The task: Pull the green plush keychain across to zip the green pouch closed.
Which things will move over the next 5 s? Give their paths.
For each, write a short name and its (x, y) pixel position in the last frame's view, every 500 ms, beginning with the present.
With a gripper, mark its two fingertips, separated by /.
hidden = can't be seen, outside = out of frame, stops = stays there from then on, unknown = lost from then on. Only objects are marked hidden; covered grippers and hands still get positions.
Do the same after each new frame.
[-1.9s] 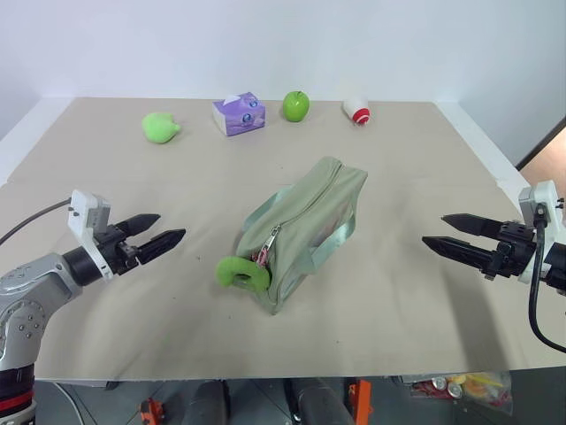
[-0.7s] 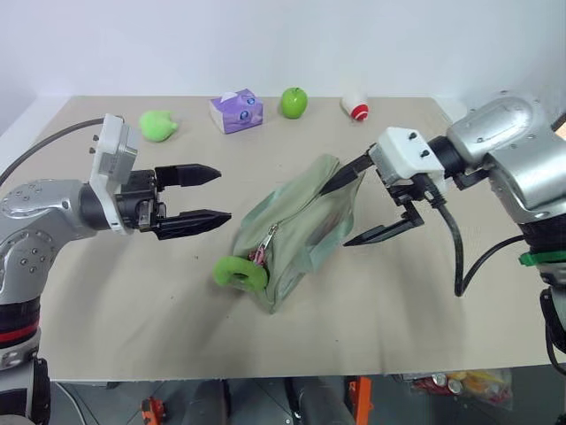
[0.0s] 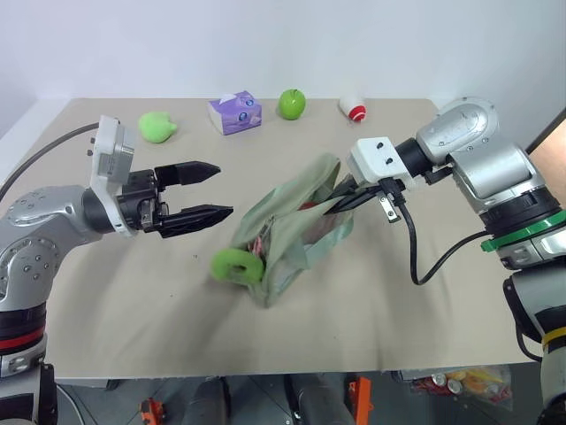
green zippered pouch: (291, 229) (302, 208) (289, 199) (269, 201) (260, 205) (260, 205) (260, 205) (260, 205) (262, 207) stops
green plush keychain: (237, 266) (233, 229) (211, 179) (192, 169) (185, 175) (185, 175) (185, 175) (185, 175) (185, 175) (186, 174) (186, 162)
left gripper: (221, 169)/(233, 209) (218, 163)/(233, 200) (218, 165)/(233, 200) (217, 167)/(232, 200) (198, 166)/(212, 199) (170, 169)/(184, 200) (154, 173)/(170, 197) (141, 179)/(158, 197) (161, 181)/(181, 188) (177, 181)/(187, 184) (181, 165)/(185, 168)
right gripper: (322, 205)/(324, 214) (326, 195)/(328, 197) (305, 190)/(303, 196) (284, 184)/(279, 201) (302, 166)/(301, 191) (332, 166)/(333, 192) (333, 186)/(329, 208) (331, 195)/(325, 207) (331, 207)/(327, 214) stops

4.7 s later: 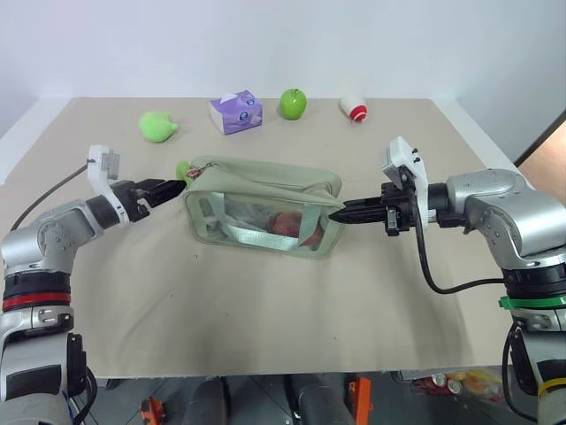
green plush keychain: (187, 174) (186, 154) (186, 134) (222, 132) (268, 160) (262, 171) (256, 171) (256, 171) (255, 170) (258, 169) (261, 170)
left gripper: (181, 181)/(187, 183) (181, 155)/(184, 158) (180, 129)/(182, 133) (219, 120)/(220, 125) (271, 143)/(272, 151) (249, 121)/(269, 156) (178, 180)/(189, 203) (184, 190)/(192, 205) (193, 193)/(196, 199) (199, 194)/(201, 197) (203, 195)/(204, 197)
right gripper: (333, 211)/(328, 217) (333, 209)/(328, 215) (333, 208)/(328, 213) (332, 208)/(328, 213) (332, 209)/(327, 214) (330, 205)/(325, 211) (326, 206)/(322, 212) (326, 207)/(321, 213) (326, 208)/(320, 214) (319, 184)/(313, 206) (293, 149)/(291, 193)

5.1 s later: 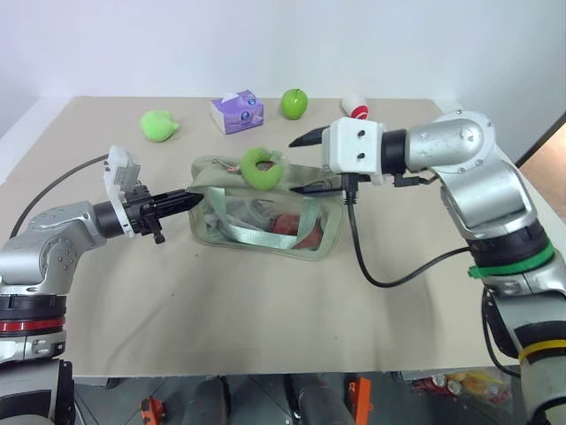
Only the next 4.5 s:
green zippered pouch: (267, 208) (268, 208) (268, 208) (269, 208) (269, 208) (271, 208) (271, 208) (270, 209) (273, 212) (278, 214)
green plush keychain: (262, 168) (260, 167) (259, 166) (258, 165) (280, 159) (348, 178) (385, 220) (359, 246) (369, 252) (384, 266)
right gripper: (288, 145)/(288, 189) (280, 143)/(282, 181) (273, 140)/(276, 172) (267, 142)/(272, 163) (297, 139)/(298, 145) (371, 159)/(370, 164) (399, 208)/(400, 212) (362, 242)/(363, 246) (380, 252)/(380, 256) (405, 269)/(405, 274)

